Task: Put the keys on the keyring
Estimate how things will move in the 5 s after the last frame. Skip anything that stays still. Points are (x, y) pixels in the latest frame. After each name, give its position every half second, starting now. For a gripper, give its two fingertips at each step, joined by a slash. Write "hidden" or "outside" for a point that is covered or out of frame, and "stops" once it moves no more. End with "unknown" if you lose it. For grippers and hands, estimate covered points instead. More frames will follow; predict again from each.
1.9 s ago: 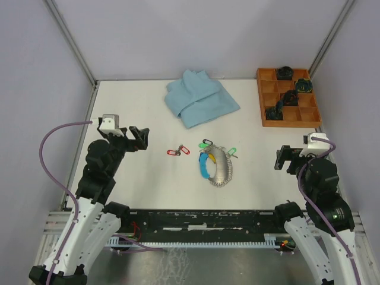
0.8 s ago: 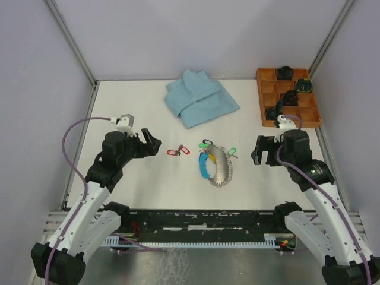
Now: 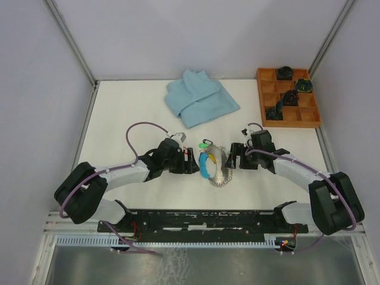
large metal keyring with blue handle: (216, 166) (214, 166) (212, 167) (214, 165) (212, 165) (210, 164) (211, 164) (211, 164) (208, 163) (206, 162) (204, 157)
robot's left gripper: (185, 169)/(198, 169) (197, 167)/(206, 166) (196, 169)/(203, 168) (201, 164)/(206, 162) (197, 169)/(203, 167) (192, 168)/(200, 165) (203, 160)/(212, 157) (212, 162)/(220, 157) (217, 159)/(222, 154) (215, 156)/(216, 155) (212, 152)/(213, 152)
robot's right gripper: (225, 166)/(239, 166) (217, 161)/(228, 163) (217, 162)/(227, 164) (217, 163)/(226, 165) (222, 164)/(225, 165) (223, 165)/(223, 165) (224, 162)/(224, 162) (223, 163)/(223, 163) (221, 163)/(221, 163) (221, 159)/(223, 158) (224, 155)/(232, 151)

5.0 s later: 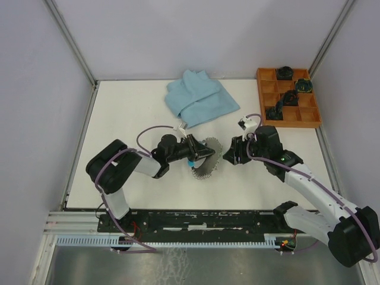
large metal keyring with blue handle: (205, 158) (196, 144) (196, 142) (195, 140) stops
robot's left gripper: (213, 152)/(214, 151) (203, 140)/(205, 140) (198, 137)/(199, 138) (203, 138)/(205, 139) (205, 136)/(206, 138) stops
robot's right gripper: (223, 156)/(231, 153) (222, 149)/(232, 142) (220, 144)/(231, 135) (215, 154)/(222, 143) (212, 153)/(216, 145) (212, 148)/(214, 144) (212, 146)/(213, 144) (213, 144)/(214, 142) stops

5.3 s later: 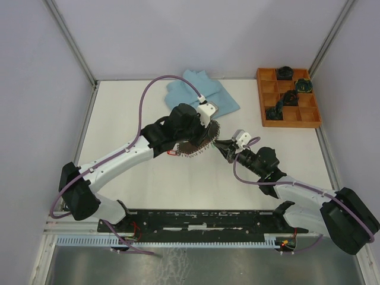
large metal keyring with blue handle: (198, 138) (198, 138) (197, 145) (202, 155) (217, 166) (206, 168) (202, 168) (200, 168) (199, 170) (197, 173) (196, 174)
robot's left gripper: (206, 135)/(208, 137) (206, 135)/(208, 137) (204, 138)/(206, 139) (202, 149)/(204, 149) (186, 155)/(194, 154) (188, 147)/(197, 150) (192, 148)/(199, 155) (194, 150)/(199, 158) (194, 151)/(198, 159) (198, 158)/(200, 162) (201, 160)/(201, 162)
robot's right gripper: (213, 142)/(214, 141) (213, 141)/(213, 141) (215, 143)/(215, 143) (215, 149)/(215, 149) (217, 151)/(217, 151) (215, 156)/(215, 156) (210, 155)/(210, 155) (207, 153)/(207, 153) (204, 156)/(204, 156) (203, 159)/(203, 159) (202, 159)/(202, 159)

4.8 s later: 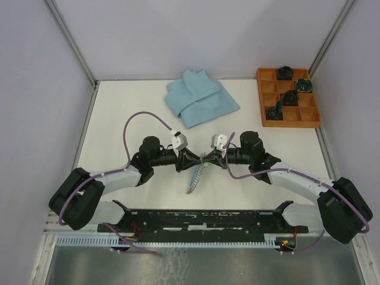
robot's left gripper: (200, 159)/(201, 162) (202, 162)/(202, 162) (202, 160)/(202, 160) (194, 155)/(194, 155) (191, 159)/(191, 159) (192, 160)/(192, 160) (193, 160)/(193, 160) (193, 161)/(193, 161) (187, 156)/(190, 158) stops
robot's right gripper: (202, 159)/(202, 159) (202, 160)/(202, 160) (206, 158)/(207, 153) (205, 158)/(206, 153) (200, 155)/(201, 151) (197, 160)/(197, 157) (194, 160)/(194, 158) (194, 159)/(194, 159) (194, 158)/(194, 158) stops

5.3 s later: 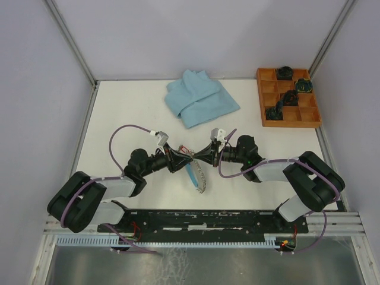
large metal keyring with blue handle: (195, 172) (195, 173) (196, 175) (197, 178) (197, 179) (197, 181) (197, 181) (198, 180) (202, 176) (205, 174) (206, 174)
robot's left gripper: (191, 157)/(192, 159) (193, 158)/(193, 158) (193, 159)/(193, 159) (195, 163)/(195, 163) (196, 163)/(196, 163) (197, 165)/(197, 165) (198, 166)/(198, 166) (193, 160)/(195, 163) (173, 148)/(182, 151) (164, 149)/(176, 149) (168, 149)/(179, 149)
robot's right gripper: (194, 156)/(194, 156) (193, 156)/(193, 156) (194, 158)/(194, 158) (196, 162)/(196, 161) (198, 165)/(198, 163) (199, 166)/(199, 164) (199, 165)/(199, 165) (201, 164)/(201, 164) (204, 161)/(204, 161) (208, 158)/(208, 158) (209, 158)/(209, 158)

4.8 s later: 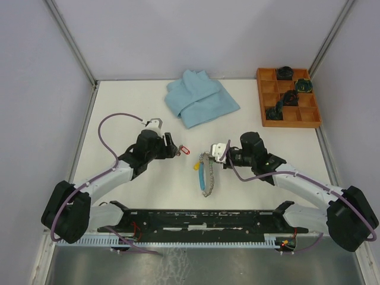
robot's left gripper: (164, 149)/(176, 148) (183, 148)/(190, 151) (197, 157)/(201, 160) (202, 159)/(204, 161) (193, 155)/(197, 157) (169, 147)/(175, 148) (172, 149)/(176, 149) (176, 150)/(177, 150) (177, 152)/(177, 152) stops

